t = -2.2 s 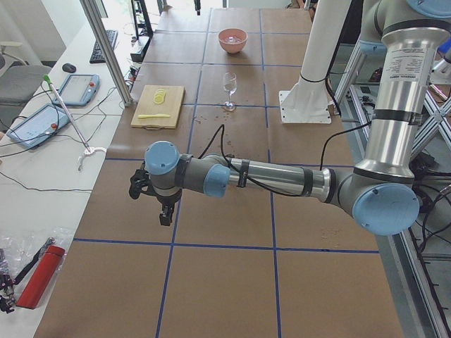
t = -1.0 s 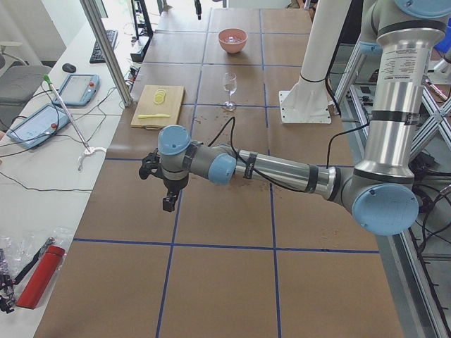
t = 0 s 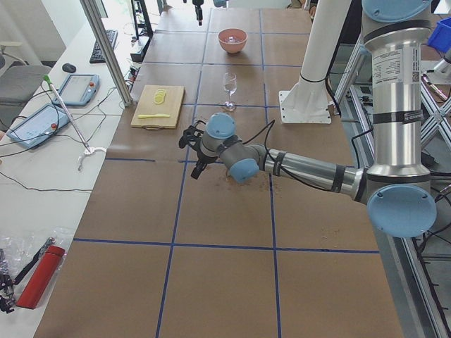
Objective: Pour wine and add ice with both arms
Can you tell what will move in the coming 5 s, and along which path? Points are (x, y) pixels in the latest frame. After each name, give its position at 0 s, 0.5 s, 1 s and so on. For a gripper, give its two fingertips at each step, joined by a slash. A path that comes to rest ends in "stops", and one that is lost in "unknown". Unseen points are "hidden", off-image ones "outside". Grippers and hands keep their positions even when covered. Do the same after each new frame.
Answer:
robot's left gripper: (197, 176)/(208, 159) (225, 180)/(234, 163) (241, 180)/(250, 163) (249, 177)/(256, 160) (248, 180)/(252, 163) (240, 177)/(244, 160) (234, 174)/(237, 157) (231, 176)/(234, 160) (231, 177)/(233, 164) (229, 175)/(232, 162) (227, 174)/(229, 162)

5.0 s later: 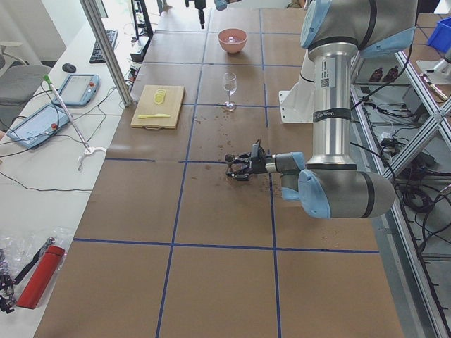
small steel jigger: (230, 164) (229, 163) (229, 161) (228, 152) (228, 123) (229, 102) (230, 85) (231, 82) (231, 80) (230, 79) (227, 80)
robot's left gripper: (227, 174)/(229, 162) (225, 174)/(228, 163) (225, 168)/(226, 164) (224, 159)/(225, 156) (223, 123)/(224, 120) (225, 97)/(226, 94) (226, 87)/(228, 84) (227, 83)/(229, 81) (227, 81)/(229, 80) (225, 81)/(227, 81) (222, 81)/(223, 82)

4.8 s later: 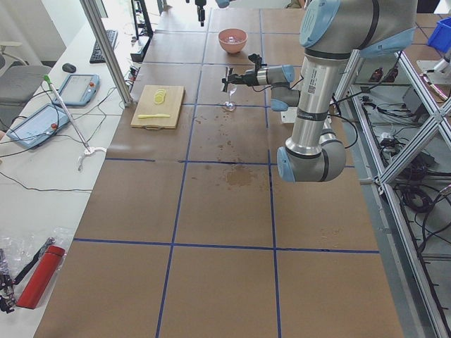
small steel jigger: (228, 80) (226, 80) (225, 81) (225, 82) (225, 81) (223, 79) (221, 77) (220, 75) (220, 79) (222, 99) (223, 122)
robot's left gripper: (222, 82)/(224, 82) (220, 81)/(222, 82) (220, 84)/(222, 86) (220, 85)/(222, 87) (220, 82)/(223, 85) (218, 80)/(220, 83) (217, 80)/(219, 83) (215, 76)/(217, 79) (215, 80)/(218, 81) (218, 102)/(220, 102) (220, 136)/(222, 135)

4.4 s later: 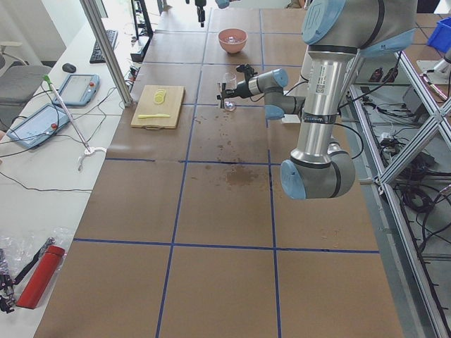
small steel jigger: (222, 95) (222, 118) (223, 141) (223, 165) (225, 168) (227, 170) (229, 172) (233, 174) stops
robot's left gripper: (217, 98)/(220, 98) (219, 131)/(222, 130) (221, 158)/(224, 156) (221, 169)/(222, 166) (222, 173)/(224, 170) (225, 175)/(226, 171) (226, 176)/(228, 172) (226, 179)/(230, 171) (228, 182)/(235, 169) (237, 182)/(245, 169) (251, 194)/(260, 181)

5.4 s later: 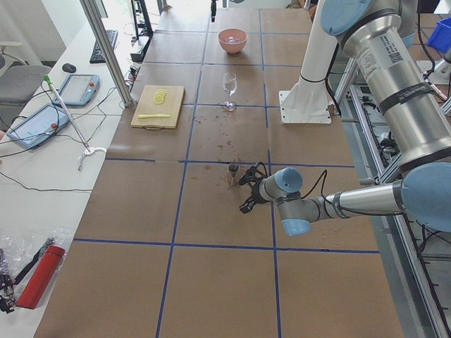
clear ice cube: (230, 39) (230, 39) (230, 39) (230, 39) (230, 39) (226, 34) (223, 31) (224, 48) (226, 56) (227, 62) (228, 69)
robot's left gripper: (240, 208)/(251, 195) (226, 217)/(238, 199) (226, 220)/(235, 200) (225, 220)/(234, 200) (225, 219)/(234, 200) (225, 218)/(234, 198) (224, 216)/(233, 196) (223, 213)/(232, 194) stops
robot's right gripper: (214, 24)/(214, 20) (224, 24)/(226, 20) (229, 35)/(232, 30) (231, 41)/(233, 35) (230, 43)/(232, 39) (230, 40)/(231, 38) (222, 31)/(223, 30) (223, 49)/(225, 49) (230, 69)/(232, 69) (230, 72)/(232, 72) (228, 73)/(230, 73)

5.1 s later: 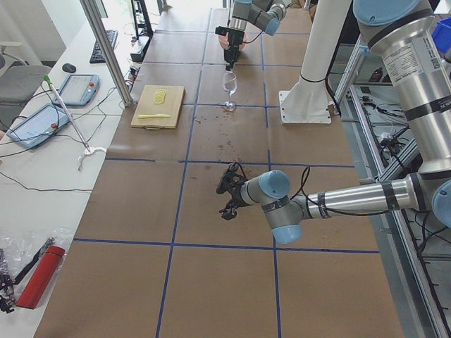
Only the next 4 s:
clear ice cube: (228, 70) (229, 84) (230, 89) stops
robot's left gripper: (221, 212)/(230, 192) (221, 212)/(230, 192) (221, 217)/(230, 197) (193, 236)/(205, 218) (169, 230)/(183, 208) (184, 223)/(194, 200) (194, 230)/(206, 207) (190, 235)/(203, 213) (188, 234)/(202, 212)
robot's right gripper: (228, 73)/(230, 73) (224, 70)/(232, 70) (213, 51)/(221, 51) (211, 27)/(215, 24) (215, 16)/(217, 10) (220, 8)/(220, 3) stops

